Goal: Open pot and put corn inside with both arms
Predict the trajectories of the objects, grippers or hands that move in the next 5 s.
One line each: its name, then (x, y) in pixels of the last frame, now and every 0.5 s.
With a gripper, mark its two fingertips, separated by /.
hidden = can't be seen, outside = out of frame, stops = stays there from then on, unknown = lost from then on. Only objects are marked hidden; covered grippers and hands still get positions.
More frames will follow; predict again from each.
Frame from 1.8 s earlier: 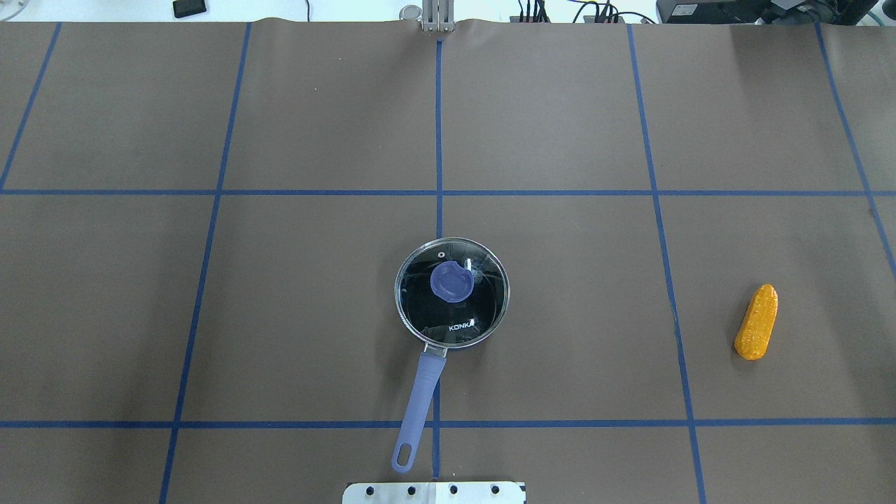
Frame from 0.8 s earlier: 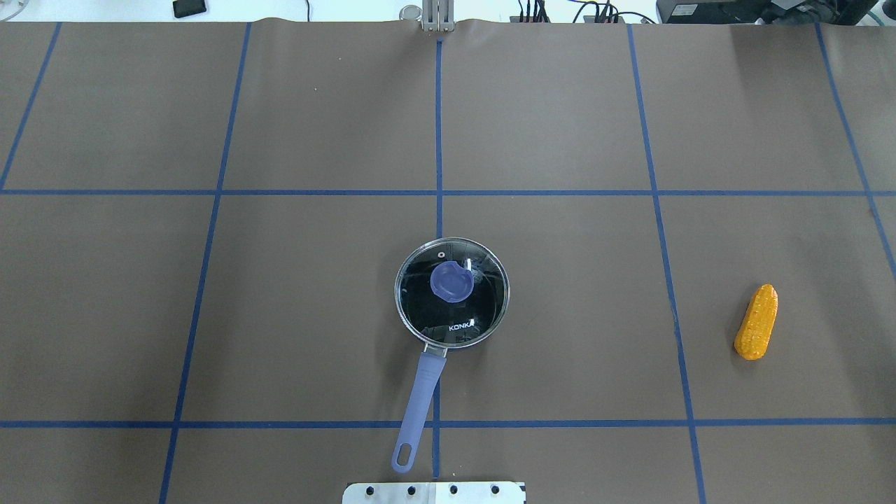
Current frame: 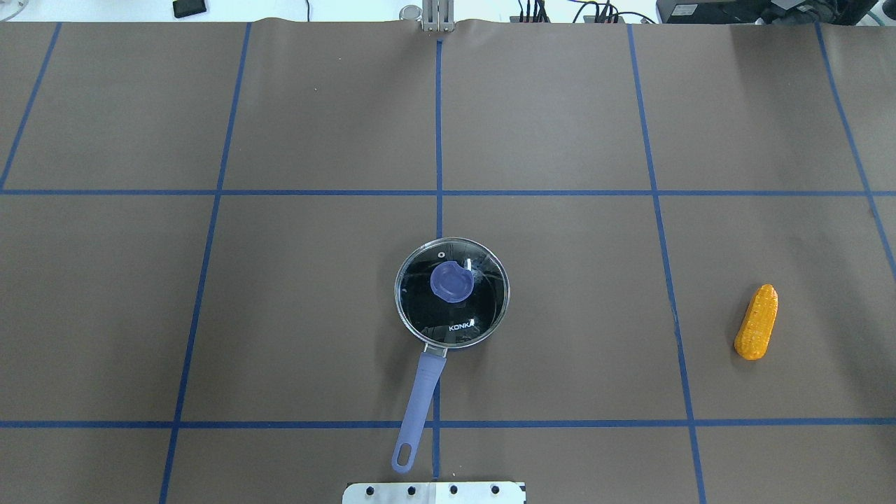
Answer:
robot's left gripper: outside outside (116, 165)/(167, 171) (293, 220)/(351, 218) (387, 244)/(447, 238) (435, 262)/(494, 255) (433, 269)/(493, 263) (421, 273)/(480, 267) (424, 273)/(479, 268) (430, 274)/(474, 269) (433, 273)/(474, 270)

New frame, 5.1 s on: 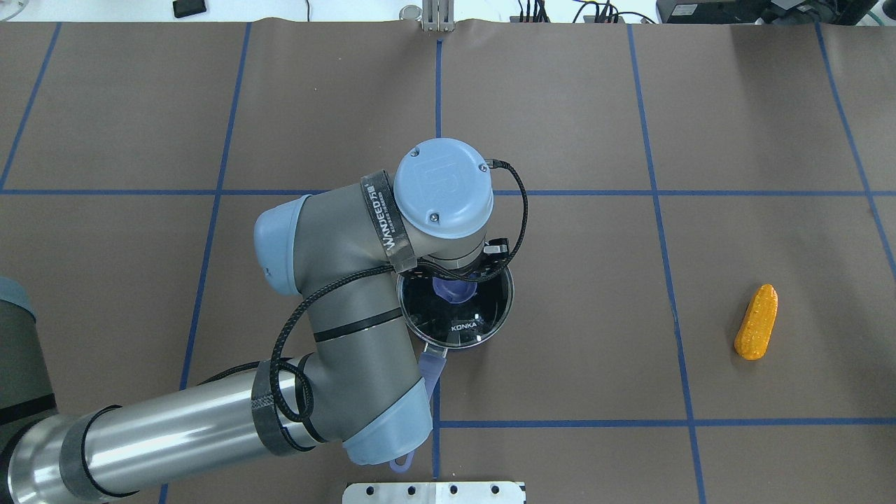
glass lid with blue knob: (455, 291) (363, 284) (272, 277) (205, 251) (182, 204) (165, 206) (148, 230) (144, 234) (154, 237) stops
robot's left gripper: (434, 273)/(475, 269) (387, 269)/(432, 271) (241, 253)/(283, 266) (174, 225)/(210, 241) (164, 169)/(198, 184) (143, 183)/(172, 200) (128, 204)/(155, 221) (125, 209)/(152, 225) (122, 200)/(157, 221) (78, 159)/(123, 180) outside

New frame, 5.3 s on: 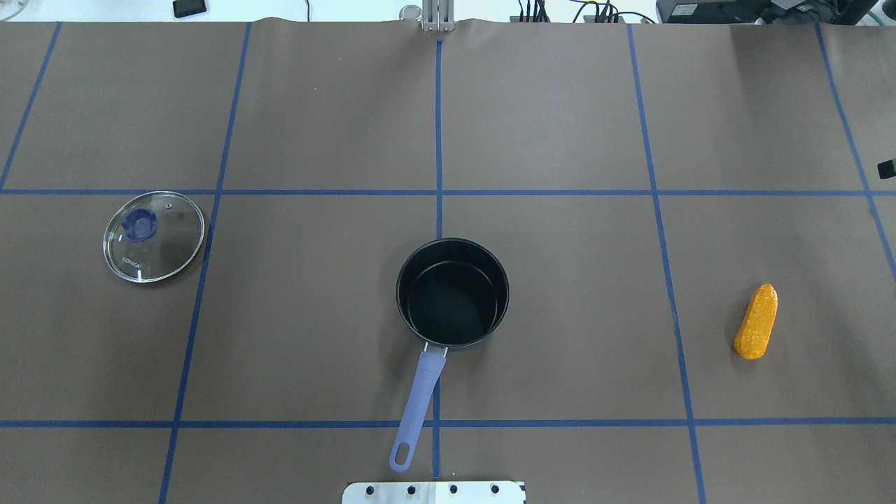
yellow corn cob: (756, 322) (756, 322) (754, 321) (740, 314) (726, 307) (663, 281) (534, 234) (468, 261) (440, 290) (430, 300) (430, 300)
robot's right gripper: (884, 172)/outside (853, 241)/outside (772, 288)/(829, 292) (733, 302)/(779, 306) (736, 302)/(759, 304) (656, 255)/(678, 257) (518, 213)/(542, 218) (455, 247)/(482, 252) (481, 186)/(537, 195) (665, 86)/(724, 78) (890, 83)/outside

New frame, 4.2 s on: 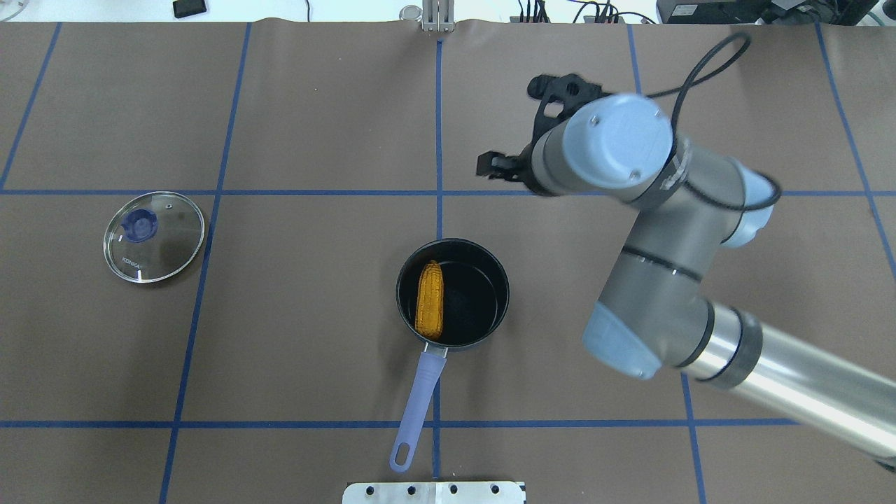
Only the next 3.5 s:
robot's right gripper: (531, 145)/(588, 149) (747, 69)/(805, 59) outside outside outside outside outside outside

